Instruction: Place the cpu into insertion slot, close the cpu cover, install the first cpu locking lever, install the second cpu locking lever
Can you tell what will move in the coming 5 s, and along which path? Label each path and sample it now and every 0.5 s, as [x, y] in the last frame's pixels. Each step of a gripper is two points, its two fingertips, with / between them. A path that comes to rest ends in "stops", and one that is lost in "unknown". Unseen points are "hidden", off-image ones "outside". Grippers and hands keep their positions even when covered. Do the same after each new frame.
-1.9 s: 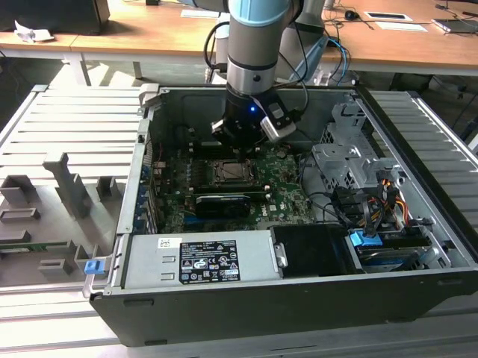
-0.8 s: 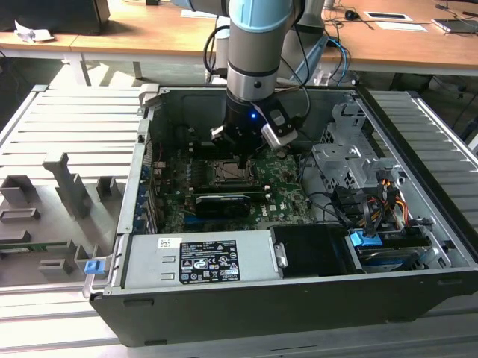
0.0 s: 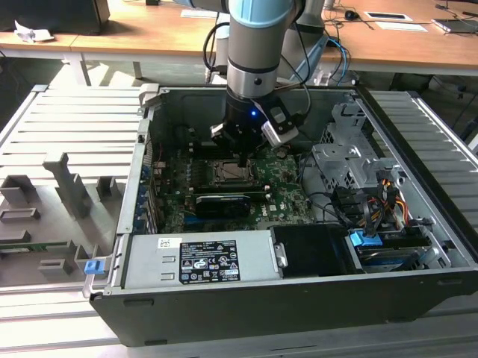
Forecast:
gripper: [241, 167]/[241, 168] [241, 169]/[241, 169] [242, 173]/[241, 173] [242, 173]/[242, 173] [242, 175]/[241, 175] [242, 177]/[241, 177] [242, 178]/[242, 178] [241, 177]/[240, 177] [233, 178]/[233, 178] [228, 181]/[227, 181] [225, 185]/[225, 185]

